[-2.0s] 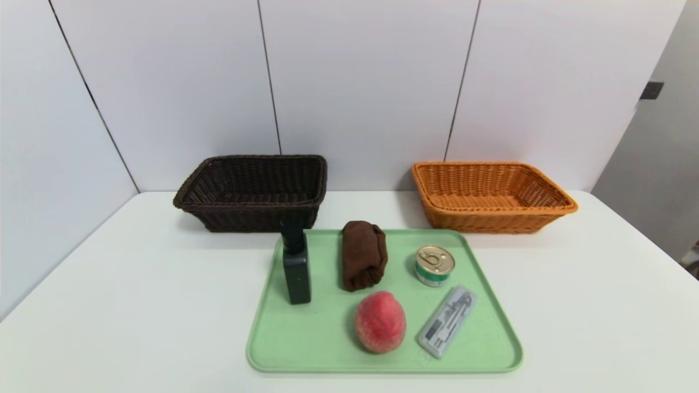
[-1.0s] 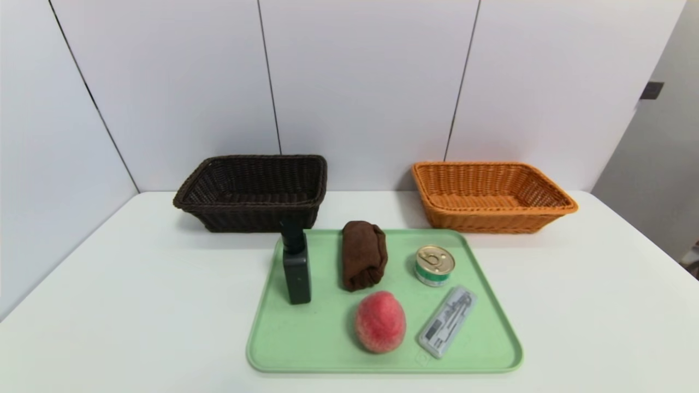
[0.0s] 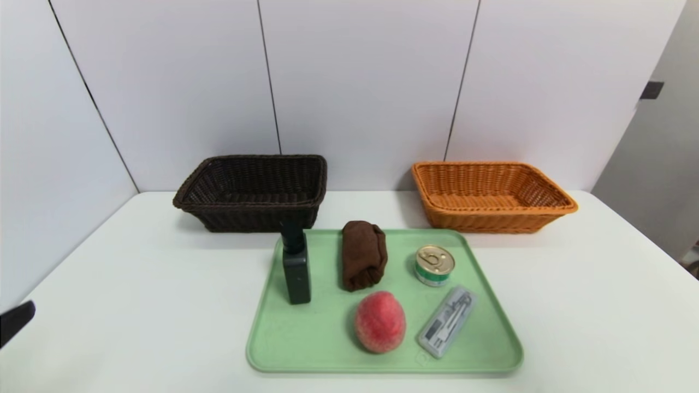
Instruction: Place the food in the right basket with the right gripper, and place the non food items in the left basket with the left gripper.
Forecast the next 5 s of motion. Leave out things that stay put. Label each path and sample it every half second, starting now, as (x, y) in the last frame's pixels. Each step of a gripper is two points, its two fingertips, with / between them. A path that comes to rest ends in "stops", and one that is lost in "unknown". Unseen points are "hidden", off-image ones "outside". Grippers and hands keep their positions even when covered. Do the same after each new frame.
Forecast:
red peach: (380, 322) (380, 322) (380, 322) (380, 322) (380, 322) (380, 322) (380, 322) (383, 322) (399, 265) (445, 130) (467, 141)
robot's left gripper: outside/(17, 319) (70, 181)/(141, 185) (145, 206)/(210, 204) (148, 238)/(213, 238) (138, 253)/(205, 253) (130, 253)/(198, 254) (124, 257)/(193, 258) (120, 258)/(189, 258) (116, 250)/(186, 251) (133, 233)/(200, 233) (154, 223)/(218, 223)
robot's right gripper: outside (488, 165)/(553, 168) (416, 241)/(484, 241) (368, 288)/(440, 285) (352, 316)/(423, 307) (351, 332)/(418, 322) (360, 337)/(407, 329) (364, 337)/(407, 329) (373, 284)/(418, 272) (424, 136)/(464, 138) (454, 139)/(486, 146)

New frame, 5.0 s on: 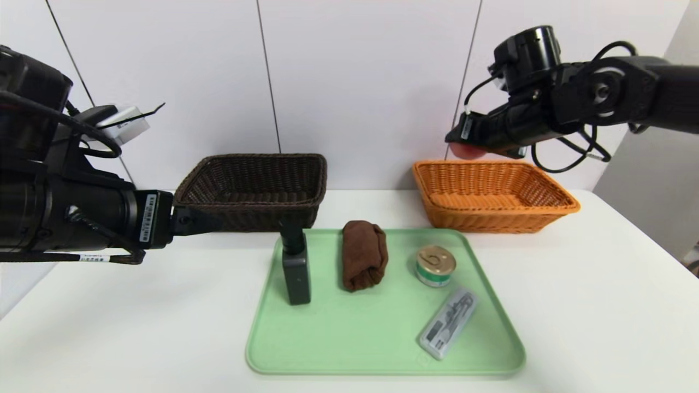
red peach: (467, 141) (461, 170) (457, 185) (457, 188) (457, 188) (457, 188) (457, 188) (457, 188) hidden hidden hidden
robot's left gripper: (154, 223)/(218, 223) (162, 224)/(225, 224) (168, 224)/(229, 223) (168, 222)/(229, 220) (168, 227)/(230, 226) (155, 235)/(221, 236) (136, 255)/(204, 259) (122, 262)/(190, 266) stops
robot's right gripper: (454, 139)/(486, 146) (450, 176)/(477, 183) (446, 180)/(481, 188) (455, 150)/(498, 160) (496, 154)/(559, 168) (506, 208)/(585, 237) (457, 260)/(539, 297) (438, 291)/(514, 320) (424, 308)/(497, 338) (423, 306)/(491, 336) (419, 305)/(484, 335)

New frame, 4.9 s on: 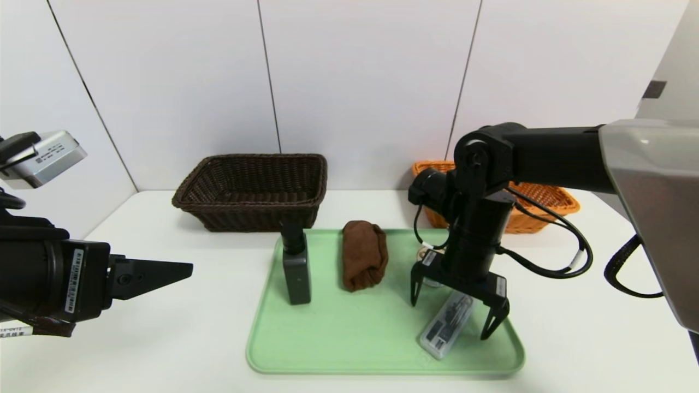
grey plastic compass case: (448, 322) (448, 322) (449, 321) (460, 317) (470, 313) (435, 262) (383, 194) (331, 126) (308, 142) (299, 168) (300, 183)
robot's left gripper: (117, 262)/(186, 267) (120, 261)/(187, 266) (120, 262)/(187, 267) (117, 262)/(185, 267) (117, 260)/(185, 264) (120, 262)/(188, 266) (121, 267)/(189, 272) (133, 271)/(200, 276) (157, 262)/(221, 266) (163, 265)/(226, 269) (164, 266)/(227, 271)
robot's right gripper: (420, 305)/(485, 335) (418, 305)/(482, 335) (428, 312)/(468, 331) (439, 317)/(457, 326) (452, 308)/(472, 318) (472, 255)/(494, 262) (393, 140)/(411, 143) (324, 107)/(340, 110) (300, 143)/(314, 144) (293, 169)/(305, 168) (287, 171)/(311, 169)

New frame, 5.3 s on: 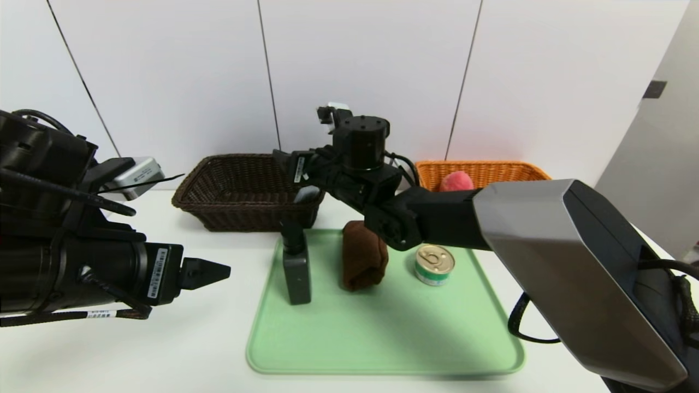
robot's left gripper: (161, 266)/(225, 270) (151, 265)/(216, 270) (202, 230)/(264, 241) (306, 212)/(374, 232) (225, 239)/(287, 257) (217, 243)/(280, 260) (201, 238)/(264, 251) (182, 230)/(245, 242) (173, 245)/(237, 256) (168, 252)/(233, 265) (170, 255)/(234, 268)
robot's right gripper: (278, 151)/(313, 149) (278, 105)/(327, 102) (279, 73)/(344, 69) (298, 110)/(360, 99) (339, 121)/(395, 109) (366, 131)/(419, 117) (391, 146)/(446, 131) (421, 171)/(477, 156) (440, 217)/(495, 201) (446, 260)/(498, 240) (450, 286)/(501, 264)

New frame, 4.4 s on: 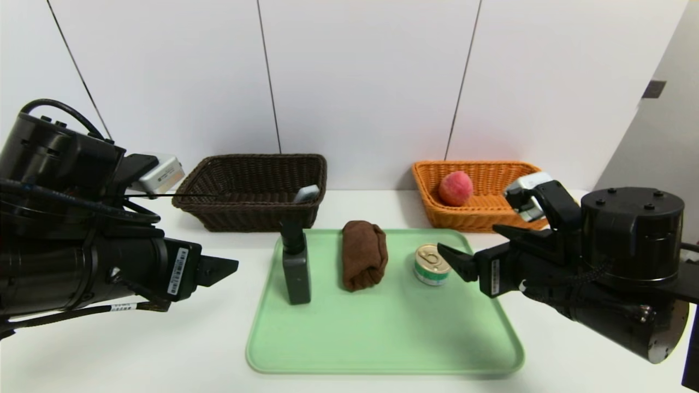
robot's right gripper: (445, 250)/(499, 232) (451, 285)/(502, 262) (438, 282)/(487, 261) (427, 284)/(475, 265) (427, 286)/(473, 269) (418, 276)/(464, 261) (416, 279)/(461, 264) (413, 276)/(458, 263) (411, 273)/(456, 262) (417, 267)/(454, 258) (421, 263)/(447, 257)

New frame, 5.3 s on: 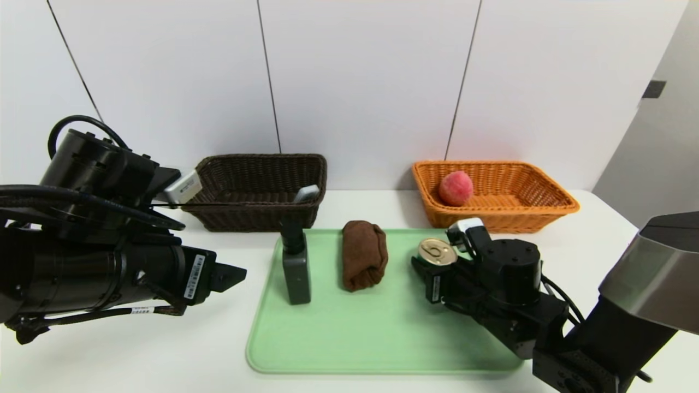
small green tin can: (437, 259) (456, 210) (475, 160) (495, 116) (511, 142) (508, 167) (505, 177) (507, 193) (508, 201) stops
robot's left gripper: (178, 260)/(241, 272) (177, 265)/(240, 278) (179, 265)/(241, 278) (191, 259)/(252, 272) (207, 249)/(266, 262) (208, 253)/(268, 264) (207, 255)/(266, 266) (207, 254)/(266, 265) (204, 249)/(264, 260) (198, 243)/(259, 253) (200, 240)/(265, 247)
robot's right gripper: (419, 261)/(445, 255) (403, 231)/(430, 226) (417, 154)/(446, 153) (479, 122)/(509, 124) (500, 148)/(527, 150) (498, 176)/(524, 180) (495, 185)/(520, 189) (493, 185)/(528, 190) (497, 183)/(539, 189) (488, 148)/(537, 154) (467, 130)/(525, 134)

